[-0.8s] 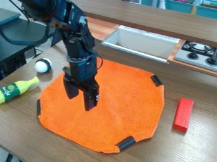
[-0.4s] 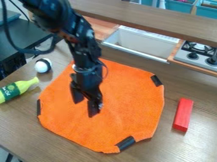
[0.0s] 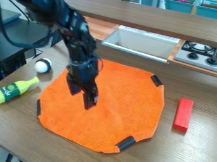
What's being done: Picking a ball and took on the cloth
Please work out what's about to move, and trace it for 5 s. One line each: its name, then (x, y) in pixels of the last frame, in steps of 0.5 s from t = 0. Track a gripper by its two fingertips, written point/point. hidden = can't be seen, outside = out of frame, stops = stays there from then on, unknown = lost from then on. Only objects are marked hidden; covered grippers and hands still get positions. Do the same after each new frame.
white ball with black band: (43, 66) (43, 66) (43, 66) (43, 66) (43, 66) (42, 65) (43, 63) (50, 59) (72, 75) (93, 97) (97, 109)
black robot gripper: (76, 93)/(89, 107) (55, 73)/(71, 84) (40, 59)/(57, 67) (35, 58)/(52, 65) (32, 61)/(49, 67) (34, 64)/(48, 69) (37, 62)/(48, 67) (45, 58)/(56, 64) (67, 74)/(78, 82) (89, 94)/(99, 103) (93, 105)/(103, 116)

